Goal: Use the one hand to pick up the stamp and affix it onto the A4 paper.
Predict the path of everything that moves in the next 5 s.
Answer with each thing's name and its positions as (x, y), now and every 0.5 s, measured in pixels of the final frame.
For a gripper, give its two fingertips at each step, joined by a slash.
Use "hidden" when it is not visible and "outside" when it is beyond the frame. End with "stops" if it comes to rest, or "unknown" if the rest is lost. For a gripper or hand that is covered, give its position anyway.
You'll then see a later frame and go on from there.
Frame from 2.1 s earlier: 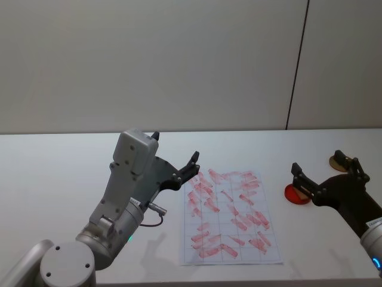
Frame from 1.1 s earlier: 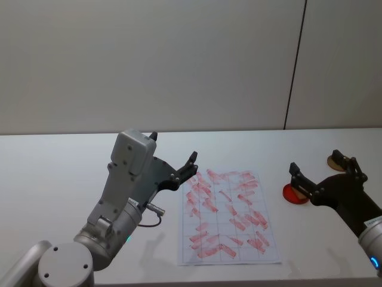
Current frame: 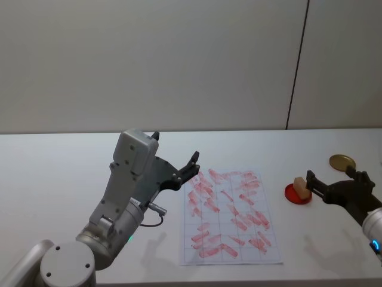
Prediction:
wooden stamp: (301, 188) (301, 188) (301, 188) (301, 188) (301, 188) (301, 188) (300, 188) (301, 189) (302, 182) (301, 167) (286, 169)
robot's right gripper: (307, 175)/(344, 169) (309, 176)/(344, 173) (303, 179)/(336, 174) (294, 182)/(326, 177) (290, 183)/(317, 179) (294, 185)/(307, 182) (296, 188)/(302, 186) (296, 191)/(303, 189) (298, 185)/(305, 184) (297, 161)/(304, 160) (278, 166)/(286, 165)

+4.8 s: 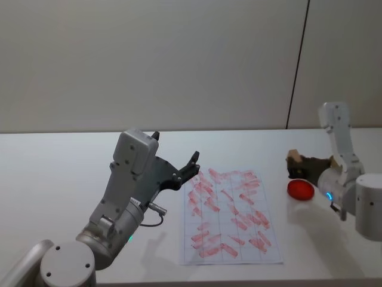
wooden stamp: (295, 162) (274, 179) (256, 195) (251, 201) (246, 203) (245, 205) (246, 206) (249, 206) (252, 193) (261, 162) (276, 168)
A4 paper with red marks: (227, 216) (227, 216) (227, 216) (226, 216) (224, 216) (223, 216) (224, 216) (226, 215) (229, 207) (228, 210) (227, 210)
robot's right gripper: (289, 160)/(296, 159) (263, 178)/(271, 176) (249, 195)/(256, 193) (245, 202)/(252, 199) (242, 205)/(249, 203) (241, 207)/(248, 205) (242, 209)/(249, 207) (244, 210)/(250, 208) (246, 194)/(252, 192) (253, 163)/(260, 161) (284, 159)/(291, 158)

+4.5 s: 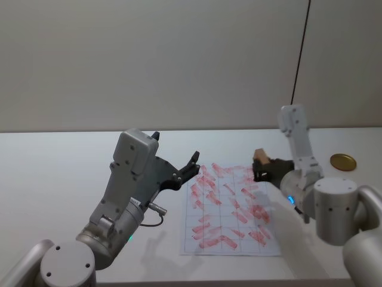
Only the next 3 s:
wooden stamp: (261, 162) (276, 168) (291, 174) (306, 180) (305, 184) stops
robot's right gripper: (253, 163)/(260, 161) (284, 159)/(291, 158) (303, 170)/(310, 169) (301, 178)/(308, 177) (291, 178)/(311, 175) (289, 159)/(321, 156) (304, 141)/(339, 137)

